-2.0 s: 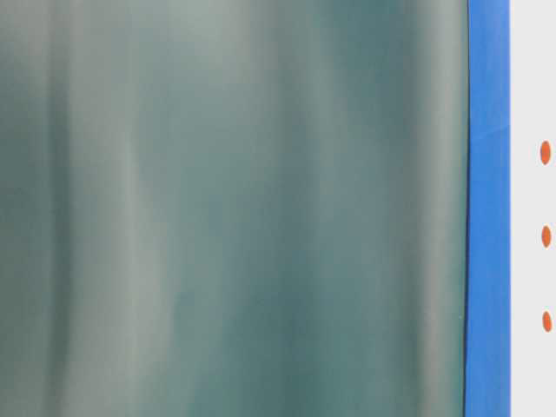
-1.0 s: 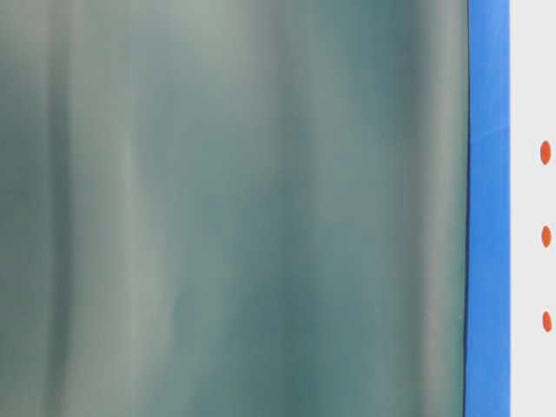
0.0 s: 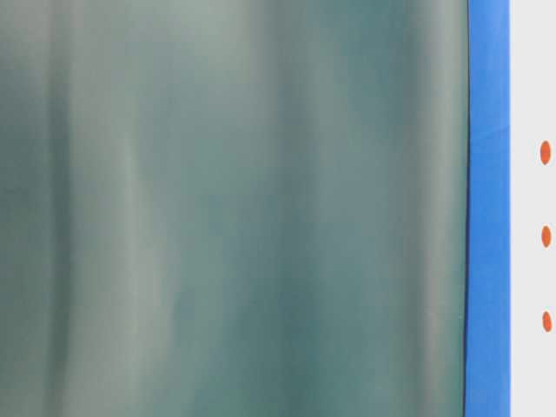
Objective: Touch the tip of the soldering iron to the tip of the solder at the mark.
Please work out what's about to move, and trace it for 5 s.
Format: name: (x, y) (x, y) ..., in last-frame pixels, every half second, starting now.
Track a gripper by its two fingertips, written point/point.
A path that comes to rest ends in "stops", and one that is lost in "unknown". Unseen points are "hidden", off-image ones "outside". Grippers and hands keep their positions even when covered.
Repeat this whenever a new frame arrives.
red-handled soldering iron: hidden hidden hidden hidden hidden (427, 89) (436, 102) (448, 115) (462, 130) (478, 145) (501, 164)
yellow solder wire: hidden hidden hidden hidden hidden (463, 379) (482, 381) (500, 379) (517, 375) (530, 372) (532, 373)
right gripper: outside outside outside outside outside (446, 31)/(437, 27) (453, 55)/(444, 50) (464, 74)/(455, 69) (477, 90)/(468, 85) (493, 107)/(484, 102) (517, 128)/(508, 124)

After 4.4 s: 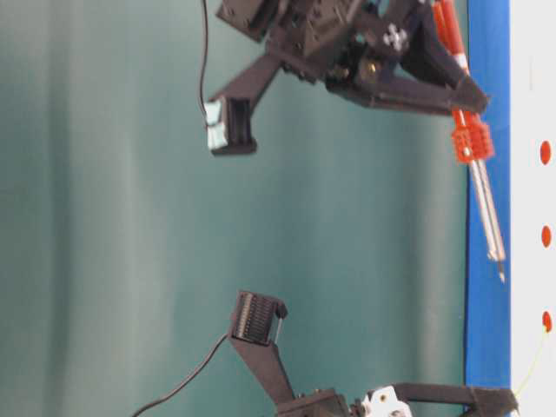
red-handled soldering iron: (473, 141) (496, 160) (511, 174) (512, 180) (514, 182) (514, 182) (514, 182) (514, 182) (514, 182) (498, 177) (432, 148)
yellow solder wire: (530, 372) (532, 372) (533, 373) (535, 373) (536, 374) (535, 374) (530, 380) (525, 389) (510, 397) (462, 403) (460, 403)
right gripper: (487, 102)/(479, 97) (512, 124)/(503, 119) (528, 138)/(519, 134) (531, 143)/(522, 138) (533, 145)/(524, 140) (533, 145)/(525, 140) (534, 145)/(525, 140) (534, 145)/(525, 140) (534, 145)/(526, 140) (518, 141)/(509, 136) (452, 116)/(444, 111)

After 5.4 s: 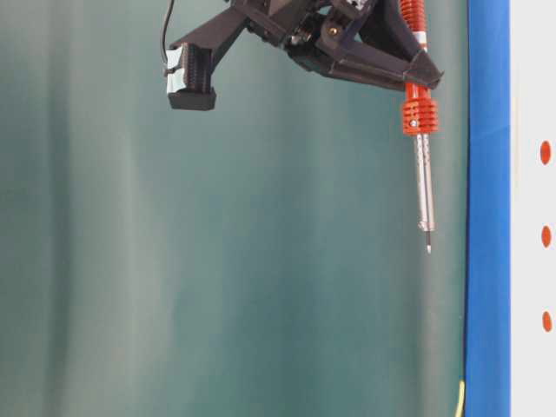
red-handled soldering iron: (420, 116) (425, 106) (434, 99) (453, 95) (497, 98) (515, 104) (520, 105) stops
yellow solder wire: (461, 399) (475, 357) (496, 337) (515, 332) (516, 333) (516, 333) (518, 334) (518, 334) (518, 334) (502, 336) (476, 339)
left gripper: outside (507, 320)/(502, 312) (519, 319)/(514, 311) (535, 319)/(530, 311) (536, 321)/(531, 312) (536, 321)/(531, 312) (538, 321)/(533, 313) (538, 321)/(532, 313) (537, 321)/(532, 312) (516, 330)/(511, 321) (483, 344)/(478, 335)
right gripper: (441, 78)/(433, 74) (446, 66)/(438, 62) (454, 55)/(445, 52) (472, 48)/(463, 44) (514, 48)/(505, 44) (533, 57)/(525, 53) (539, 57)/(530, 54) stops

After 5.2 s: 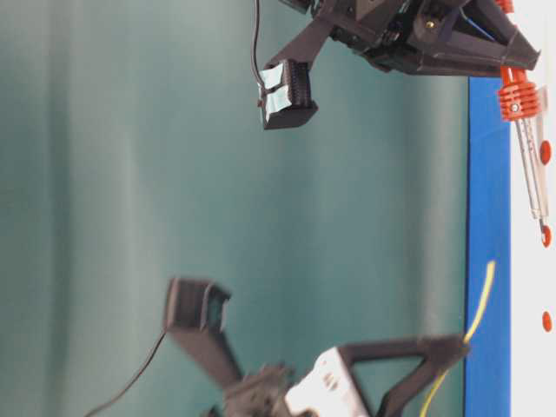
red-handled soldering iron: (520, 105) (514, 108) (418, 66) (390, 46) (420, 44) (440, 44) (460, 43) (478, 46) (509, 49) (525, 53) (526, 55)
yellow solder wire: (467, 341) (442, 373) (437, 379) (429, 361) (447, 294) (466, 275) (476, 278) stops
left gripper: (470, 349)/(466, 341) outside outside (425, 395)/(421, 386) (481, 265)/(477, 257) (525, 215)/(520, 207) (533, 222)/(529, 213) (536, 224)/(531, 215) stops

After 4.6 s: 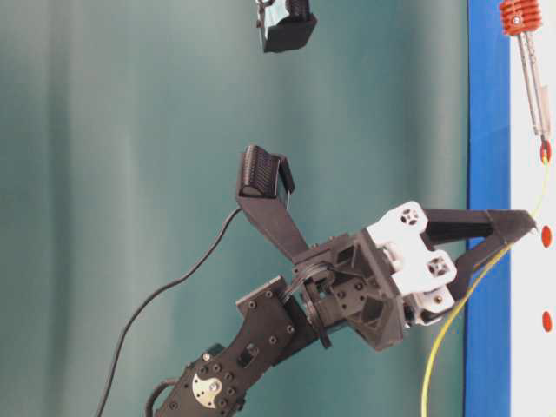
red-handled soldering iron: (527, 54) (526, 56) (526, 56) (525, 56) (524, 56) (522, 57) (496, 58) (434, 59) (379, 51) (374, 50) (456, 33)
yellow solder wire: (479, 279) (479, 281) (479, 281) (473, 285) (458, 297) (444, 308) (430, 325) (416, 350) (410, 363) (421, 381) hidden
left gripper: (536, 224)/(531, 215) (537, 226)/(532, 217) (537, 226)/(532, 217) (526, 235)/(521, 227) (498, 260)/(493, 251) (471, 284)/(466, 275) (444, 321)/(438, 312) (417, 378)/(411, 368) (407, 410)/(400, 403) outside outside

